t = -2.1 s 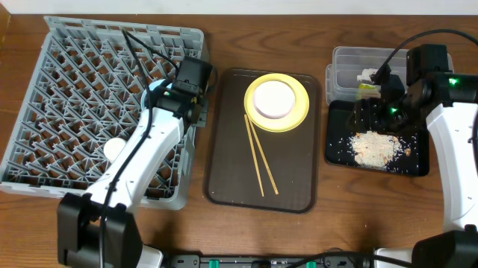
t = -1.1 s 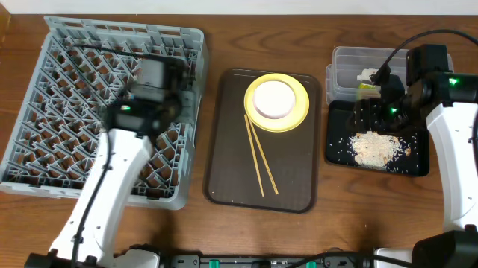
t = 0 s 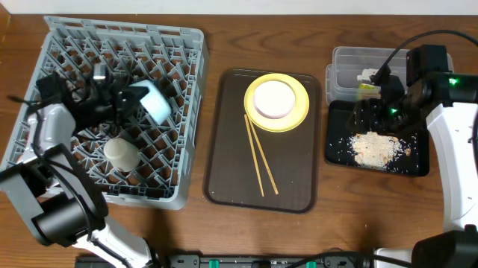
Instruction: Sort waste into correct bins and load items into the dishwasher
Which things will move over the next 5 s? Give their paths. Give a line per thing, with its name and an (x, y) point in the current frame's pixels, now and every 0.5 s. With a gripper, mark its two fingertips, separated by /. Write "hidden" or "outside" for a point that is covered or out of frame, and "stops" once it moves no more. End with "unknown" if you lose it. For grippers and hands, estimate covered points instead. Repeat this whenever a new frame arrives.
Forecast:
light blue bowl: (152, 102) (146, 118) (146, 120) (146, 120) stops
robot's left gripper: (147, 91)/(146, 90) (133, 116)/(133, 98) (120, 126)/(131, 112) (153, 156)/(155, 156) (172, 187)/(174, 187) (179, 189)/(181, 187) (167, 152)/(180, 147) (209, 103)/(232, 105) (257, 75)/(280, 83) (280, 103)/(300, 114) (278, 108)/(285, 112)
robot's right gripper: (348, 125)/(372, 128) (348, 125)/(372, 128) (348, 125)/(373, 128) (348, 125)/(373, 128) (348, 125)/(373, 128) (348, 125)/(373, 128) (348, 126)/(373, 129) (351, 129)/(377, 132) (379, 132)/(419, 146) (386, 133)/(425, 150) (385, 134)/(425, 150)

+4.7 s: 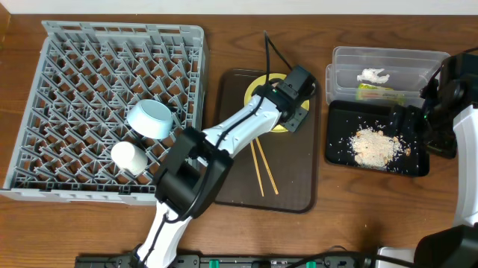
pale pink bowl: (273, 99) (268, 98) (261, 100) (238, 82) (190, 62) (171, 68) (158, 77) stops
robot's left gripper: (281, 110)/(297, 119) (277, 108)/(284, 111) (278, 112)/(279, 112) (261, 87)/(263, 88) (196, 56)/(197, 56) (177, 60)/(177, 59) (154, 66)/(154, 63) (136, 86)/(139, 69) (122, 92)/(142, 74) (160, 132)/(194, 119) (173, 146)/(212, 131)

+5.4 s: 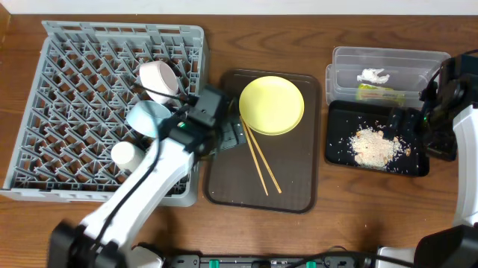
wooden chopstick: (254, 156) (251, 157) (248, 158) (245, 159) (240, 160) (232, 154) (209, 126) (183, 119) (189, 143) stops
robot's left gripper: (207, 143)/(239, 132) (232, 159)/(260, 153) (234, 163)/(257, 160) (231, 164)/(245, 162) (234, 163)/(239, 162) (235, 163)/(237, 162) (212, 131)/(214, 131) (174, 120)/(176, 120) (180, 122)/(187, 121) (233, 133)/(249, 131) (255, 158)/(270, 156)

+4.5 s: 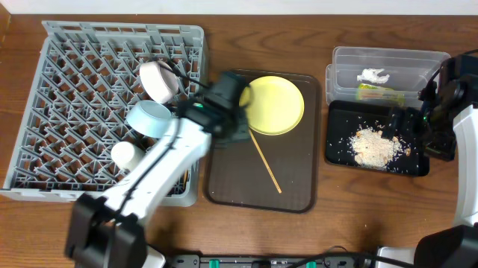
yellow plate: (271, 105) (271, 105) (271, 105) (282, 103) (285, 102) (285, 102) (285, 102) (285, 102) (285, 102) (285, 102) (267, 108)
wooden chopstick: (261, 155) (261, 155) (260, 156) (249, 157) (218, 135) (182, 107) (183, 118) (183, 129) stops
robot's left gripper: (233, 133)/(249, 131) (255, 158)/(270, 156) (253, 159)/(264, 158) (251, 160)/(252, 160) (219, 126)/(220, 125) (181, 109)/(183, 109) (177, 113)/(193, 114) (249, 81)/(277, 95) (281, 119)/(300, 137) (276, 124)/(293, 141) (270, 140)/(276, 147)

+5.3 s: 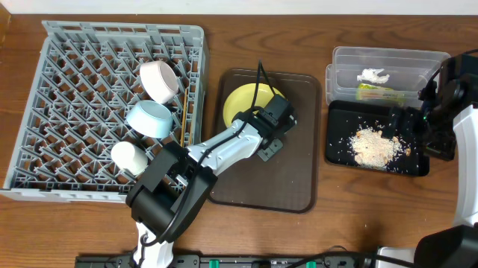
yellow plate: (256, 112) (245, 110) (237, 104) (223, 94) (207, 82) (195, 81) (193, 83) (201, 91) (232, 106) (253, 114) (255, 115)
robot's left gripper: (260, 140)/(264, 144) (258, 138)/(259, 139) (254, 126)/(254, 127) (253, 107)/(254, 108) (226, 88)/(227, 88) (208, 82)/(209, 82) (213, 86)/(214, 87) (215, 80)/(216, 80) (215, 79)/(216, 79) (217, 87)/(225, 87) (236, 101)/(265, 109)

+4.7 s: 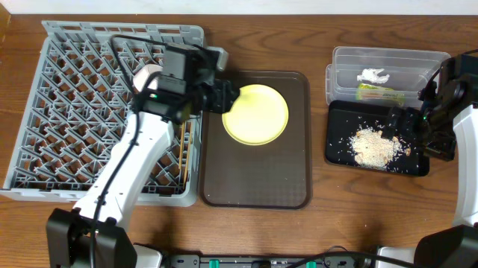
yellow plate: (255, 115) (255, 116) (255, 116) (255, 116) (241, 119) (236, 112) (229, 93) (214, 90) (198, 87) (191, 91) (190, 91)
robot's left gripper: (225, 91)/(241, 93) (240, 102)/(269, 112) (256, 121)/(278, 135) (261, 135)/(275, 147) (264, 139)/(265, 140) (261, 129)/(262, 129) (254, 106)/(255, 106) (234, 93)/(235, 93) (215, 81)/(216, 81) (175, 78)/(192, 74) (199, 89)/(212, 89)

